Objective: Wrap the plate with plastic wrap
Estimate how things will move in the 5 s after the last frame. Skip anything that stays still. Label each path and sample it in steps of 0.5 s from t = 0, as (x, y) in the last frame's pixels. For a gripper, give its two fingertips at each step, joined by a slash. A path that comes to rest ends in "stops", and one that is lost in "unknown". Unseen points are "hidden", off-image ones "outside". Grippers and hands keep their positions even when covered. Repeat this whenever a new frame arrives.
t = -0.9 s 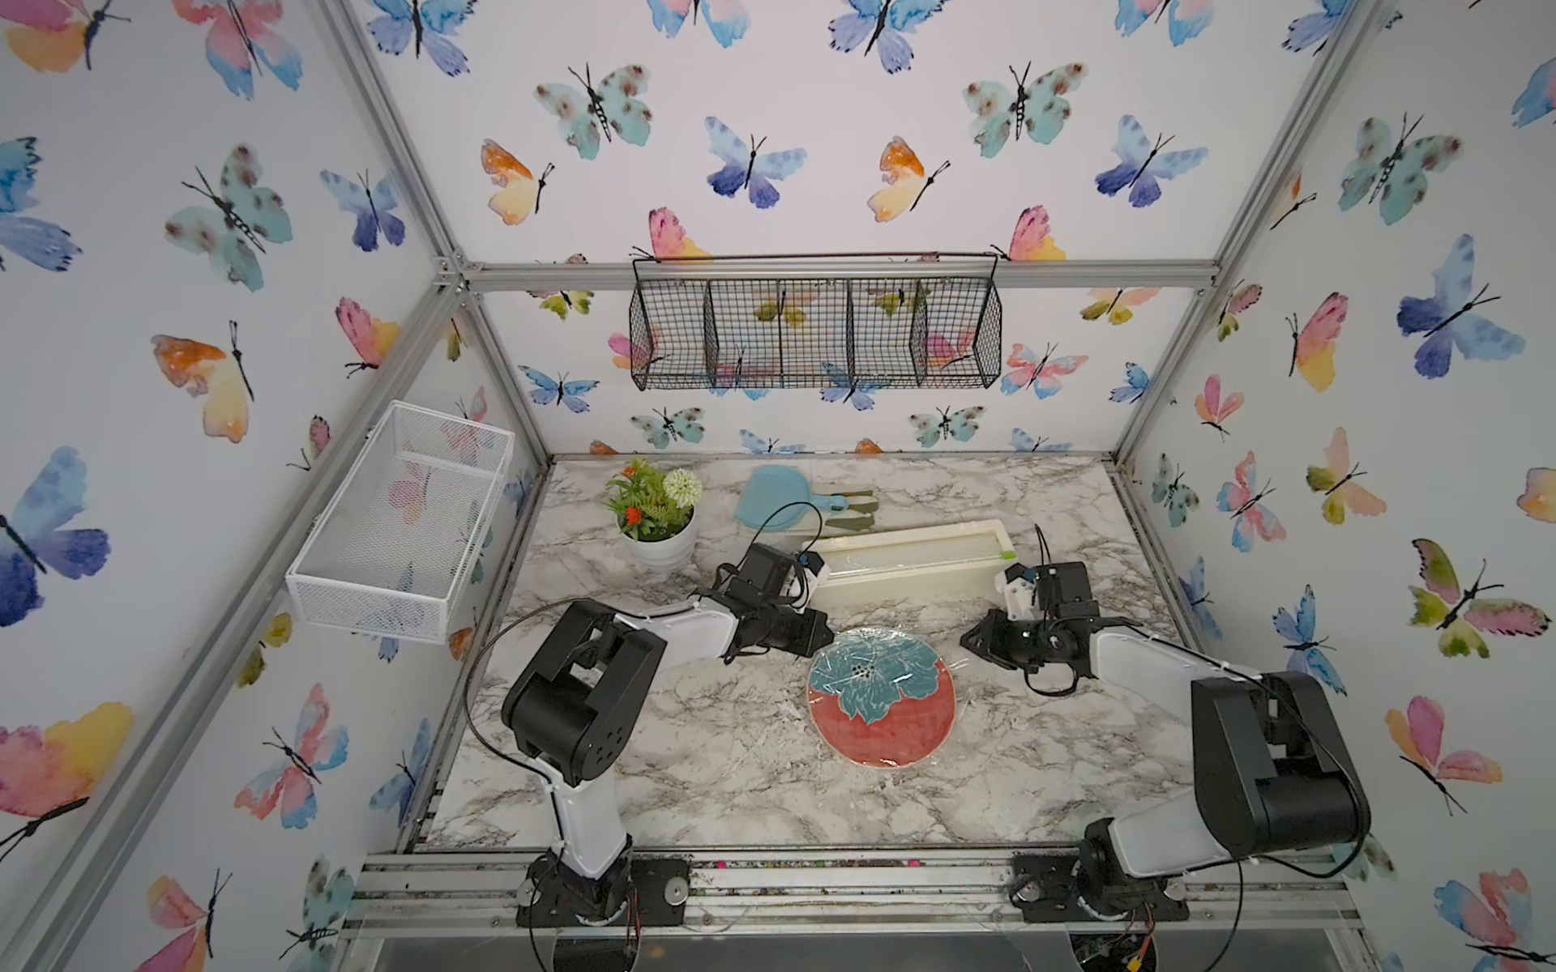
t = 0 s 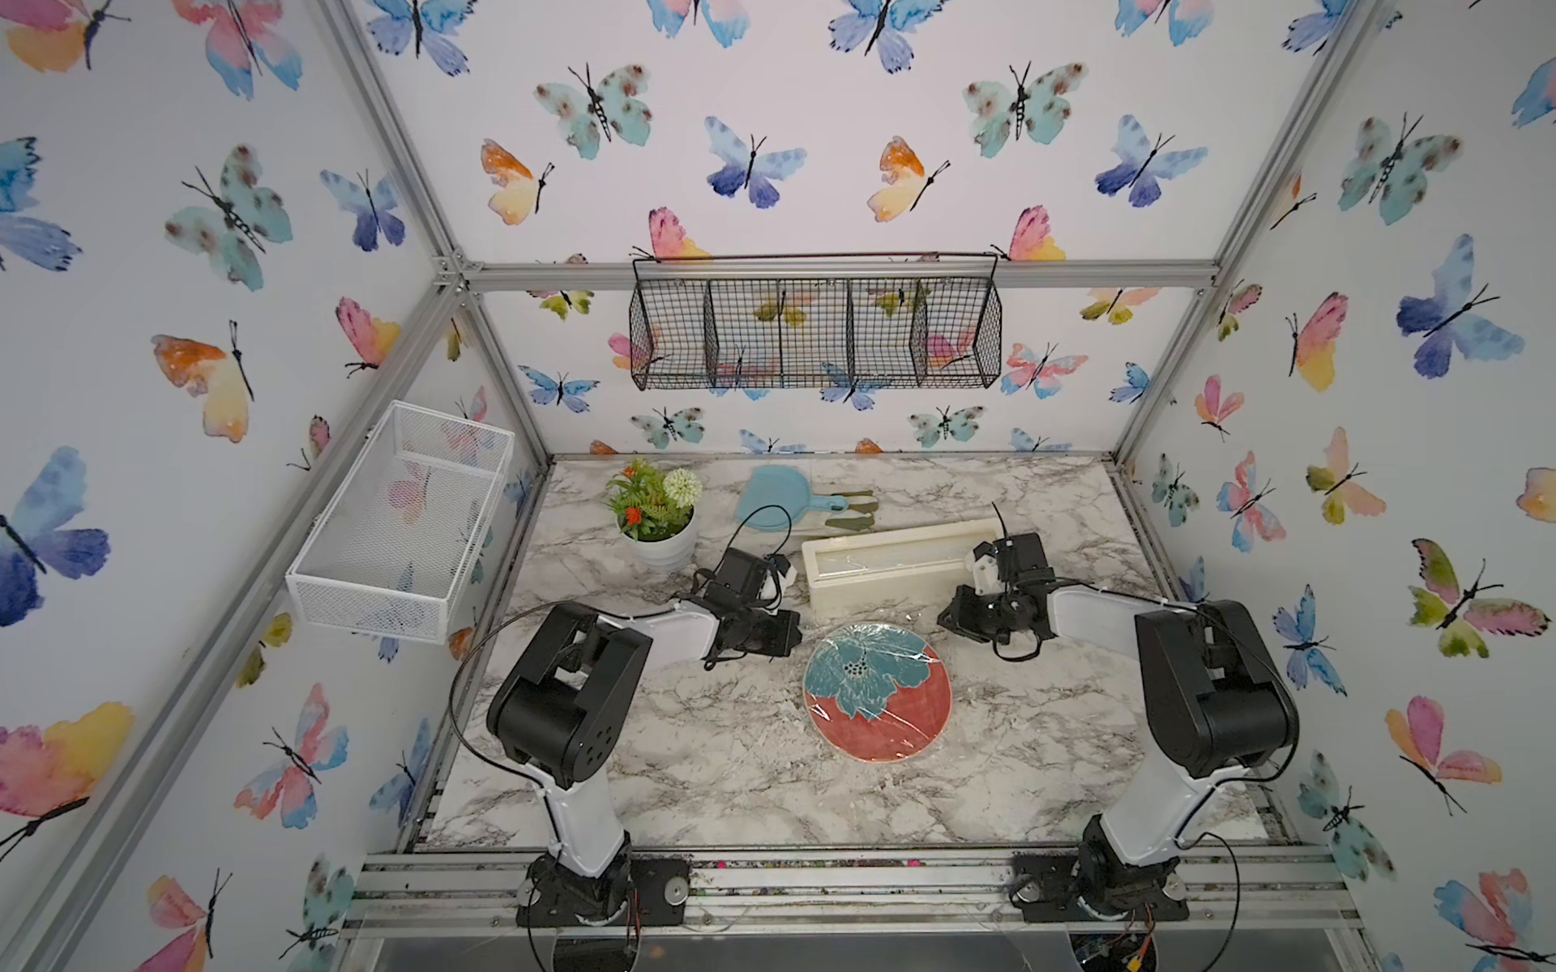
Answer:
red and teal floral plate: (875, 693) (875, 693) (875, 693) (874, 693) (868, 697) (853, 685) stops
robot's left gripper: (799, 638)/(800, 638) (791, 639)/(808, 641) (787, 630)/(813, 630) (805, 696)/(820, 692) (816, 694)/(821, 692) (803, 680)/(823, 672) (769, 582)/(805, 580) (793, 617)/(821, 616) (796, 633)/(809, 628) (776, 629)/(810, 617) (726, 615)/(775, 603)
robot's right gripper: (938, 615)/(945, 618) (949, 582)/(991, 588) (901, 634)/(935, 635) (892, 649)/(915, 653) (896, 660)/(904, 664) (889, 650)/(891, 651) (885, 641)/(887, 642) (883, 638)/(885, 639) (882, 634)/(884, 635) (885, 638)/(887, 639) (886, 648)/(888, 649)

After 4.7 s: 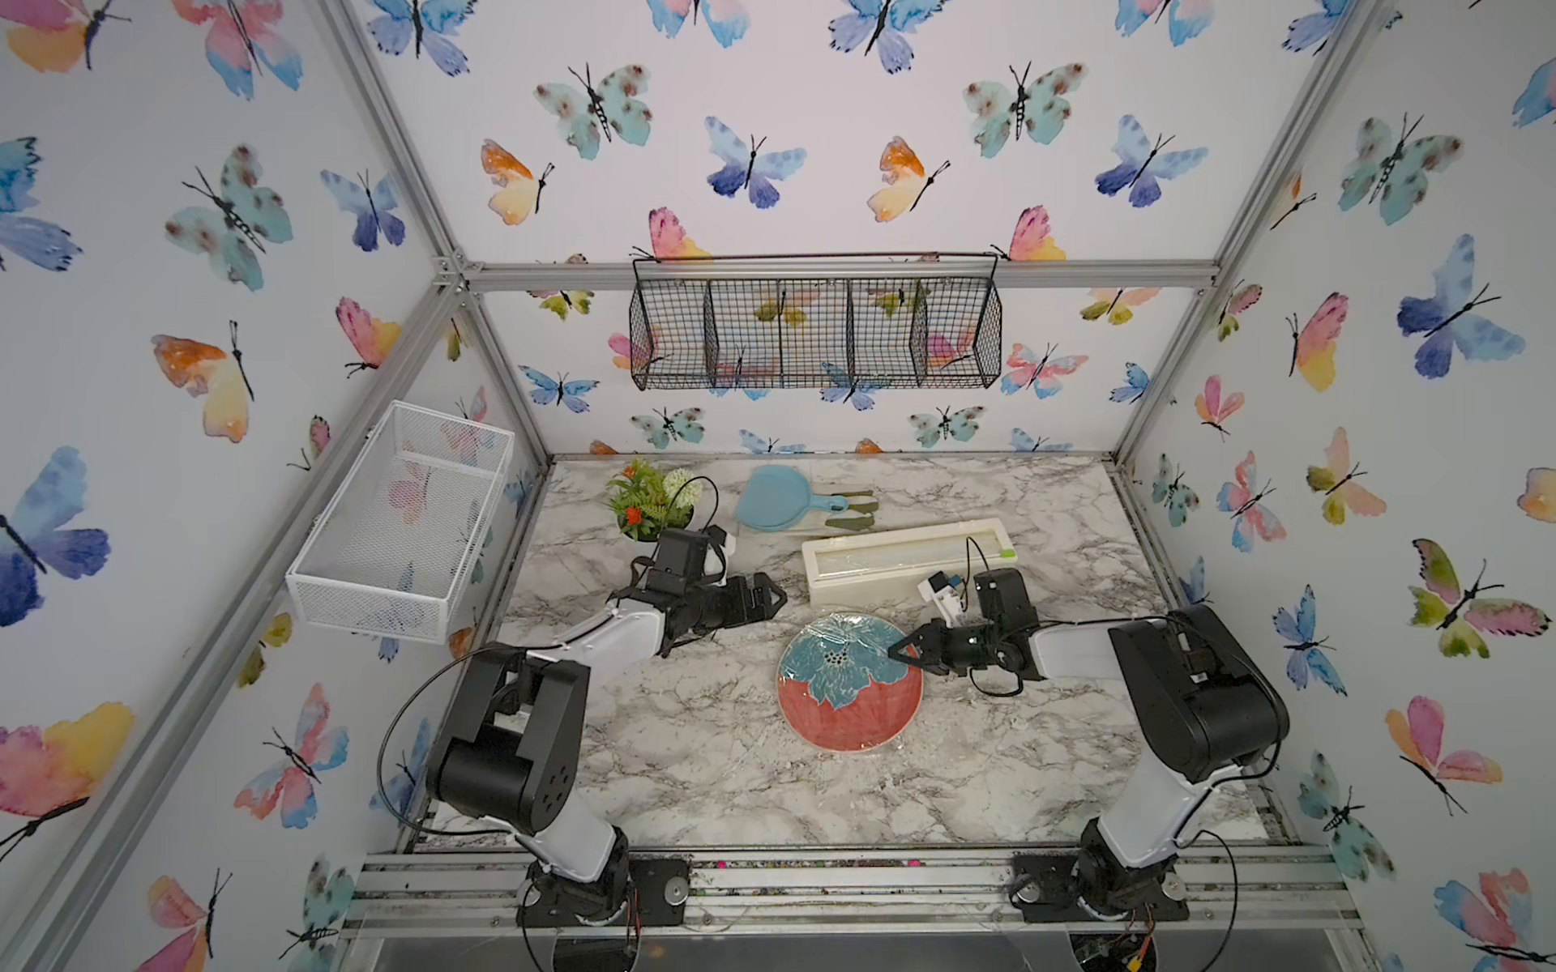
robot's left gripper: (741, 610)/(786, 599) (730, 617)/(778, 607) (798, 607)/(845, 615) (812, 633)/(847, 630) (810, 635)/(843, 627) (781, 625)/(823, 618) (738, 598)/(789, 594) (728, 610)/(779, 607) (736, 609)/(786, 606) (736, 604)/(786, 602) (705, 592)/(761, 589)
robot's right gripper: (888, 651)/(890, 652) (890, 652)/(890, 652) (887, 648)/(889, 649) (886, 649)/(888, 649) (884, 652)/(892, 654) (900, 634)/(934, 635) (894, 606)/(918, 609) (881, 634)/(901, 639) (873, 640)/(886, 650) (880, 617)/(913, 622) (965, 554)/(1026, 553)

